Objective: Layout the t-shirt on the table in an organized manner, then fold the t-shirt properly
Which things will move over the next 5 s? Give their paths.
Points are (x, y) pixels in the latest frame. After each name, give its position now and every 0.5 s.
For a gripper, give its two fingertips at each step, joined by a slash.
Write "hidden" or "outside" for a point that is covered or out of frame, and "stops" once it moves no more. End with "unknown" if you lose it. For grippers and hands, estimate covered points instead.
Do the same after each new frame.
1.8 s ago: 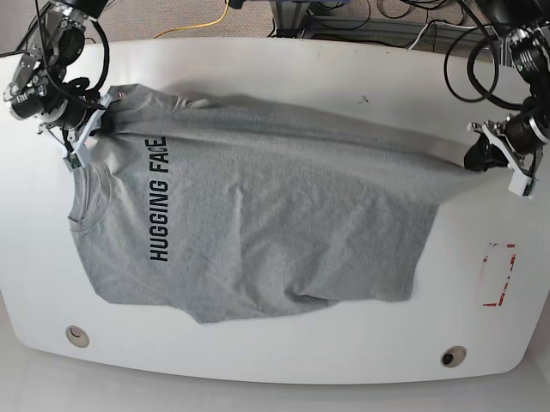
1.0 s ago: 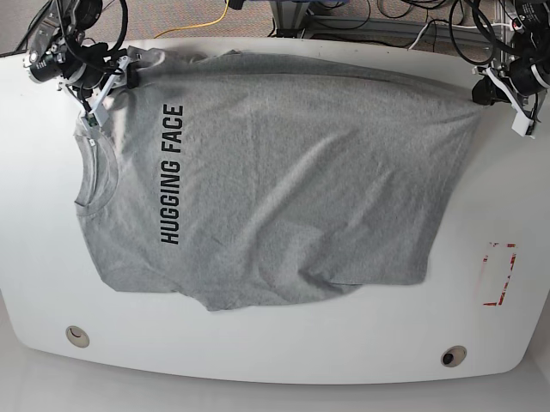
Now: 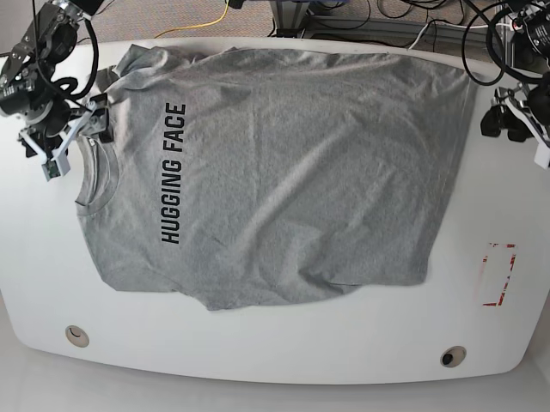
robot's left gripper: (511, 150)/(488, 146) (510, 247)/(486, 243) (473, 279)/(448, 276) (446, 265)/(423, 262) (444, 260)/(421, 258) (443, 260)/(420, 258) (443, 259)/(420, 257) (444, 259)/(421, 256) (461, 254)/(440, 260) (447, 259)/(427, 264) (418, 263)/(397, 268)
robot's right gripper: (107, 139)/(67, 150) (88, 203)/(51, 205) (106, 243)/(72, 243) (110, 251)/(80, 244) (114, 248)/(83, 242) (114, 240)/(84, 234) (119, 242)/(89, 235) (120, 241)/(117, 240) (120, 240)/(117, 239) stops

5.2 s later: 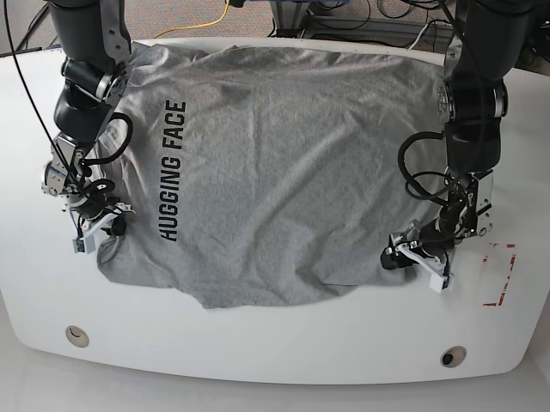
grey t-shirt: (266, 169) (266, 168) (275, 169) (281, 224) (291, 299) (330, 316) (342, 269) (365, 245) (373, 228) stops
robot's left gripper: (410, 265)/(388, 269) (404, 264)/(402, 264) (431, 287)/(429, 287) (461, 333)/(459, 333) outside (507, 365)/(505, 365) (441, 214)/(439, 214) (432, 143)/(429, 143) (454, 117)/(452, 117) stops
robot's right gripper: (120, 235)/(118, 234) (123, 233)/(120, 233) (97, 252)/(96, 252) (87, 297)/(85, 297) (26, 399)/(24, 399) outside (65, 204)/(65, 204) (107, 192)/(91, 194) (173, 232)/(135, 239) (226, 233)/(192, 239) (269, 237)/(235, 248)

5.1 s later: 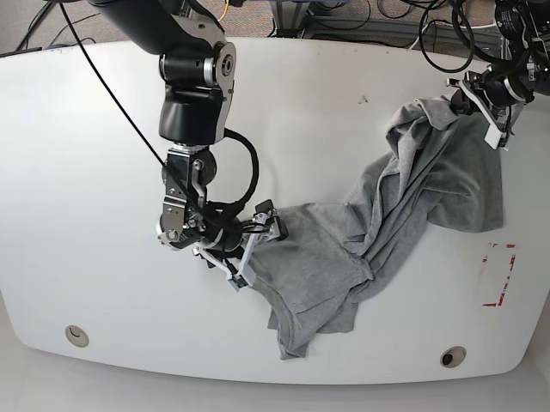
grey t-shirt: (374, 226) (374, 226) (374, 226) (376, 225) (364, 224) (319, 243) (305, 286) (300, 335) (293, 362) (278, 306) (263, 249)
robot's left gripper: (458, 118)/(456, 117) (458, 118)/(456, 117) (458, 118)/(456, 118) (458, 120)/(456, 120) (469, 170)/(466, 170) (488, 267)/(485, 266) (502, 376)/(499, 375) outside outside outside (425, 238)/(423, 237)
robot's right gripper: (277, 238)/(243, 250) (274, 231)/(243, 243) (272, 224)/(242, 234) (258, 230)/(256, 231) (188, 252)/(187, 253) (84, 253)/(83, 253) (30, 296)/(28, 296) (6, 380)/(4, 380) outside outside (42, 226)/(40, 227)

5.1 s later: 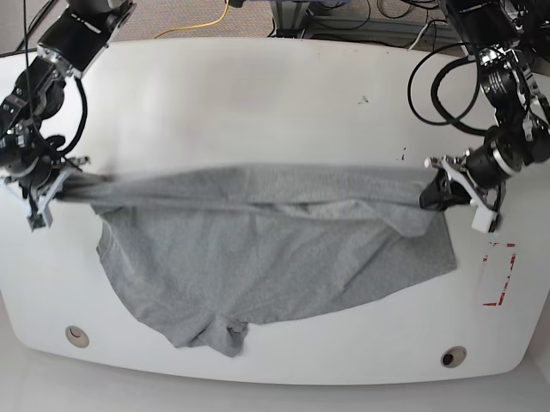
grey t-shirt: (260, 238) (277, 191) (287, 174) (290, 169) (290, 167) (290, 167) (290, 167) (290, 167) (290, 167) (292, 167) (291, 163)
robot's left gripper: (428, 208)/(426, 208) (446, 131)/(444, 131) (456, 113)/(454, 113) (456, 102)/(452, 101) (474, 96)/(449, 91) (516, 112)/(490, 109) (521, 197)/(494, 198) (463, 180)/(445, 176) (441, 124)/(425, 116) (450, 105)/(434, 96) (457, 106)/(442, 96)
robot's right gripper: (57, 197)/(55, 197) (92, 126)/(90, 126) (101, 97)/(100, 97) (115, 87)/(85, 92) (107, 95)/(65, 103) (93, 95)/(50, 103) (111, 166)/(68, 172) (117, 178)/(102, 180) (131, 141)/(125, 142) (154, 133)/(148, 134) (152, 120)/(147, 121)

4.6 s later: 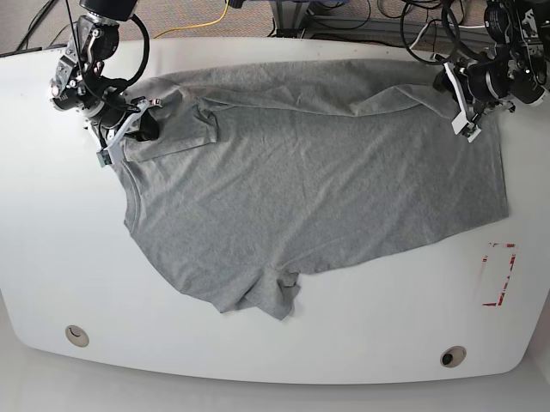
grey t-shirt: (293, 167) (290, 161) (287, 156) (284, 152) stops
robot's left gripper: (450, 103)/(435, 94) (456, 106)/(441, 96) (466, 104)/(451, 94) (477, 101)/(463, 90) (482, 102)/(467, 91) (494, 136)/(467, 122) (461, 129)/(435, 115) (448, 113)/(424, 99) (433, 107)/(429, 104) (456, 108)/(445, 101) (464, 105)/(449, 96)
robot's right gripper: (153, 134)/(148, 135) (152, 116)/(147, 116) (144, 94)/(139, 95) (141, 84)/(136, 85) (140, 87)/(135, 88) stops

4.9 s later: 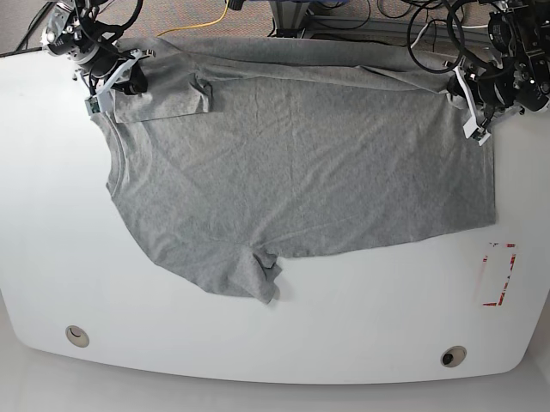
robot's left gripper: (464, 105)/(449, 96) (457, 102)/(455, 100) (473, 100)/(471, 98) (487, 97)/(484, 96) (508, 111)/(486, 99) (528, 163)/(505, 150) (514, 162)/(491, 149) (514, 186)/(489, 179) (494, 217)/(470, 211) stops
robot's right gripper: (140, 88)/(135, 89) (140, 90)/(135, 90) (142, 90)/(137, 91) (143, 90)/(138, 91) (143, 91)/(138, 91) (141, 90)/(136, 91) (133, 114)/(126, 116) (141, 171)/(102, 180) (135, 235)/(101, 238) (138, 260)/(110, 256) (155, 255)/(128, 248)

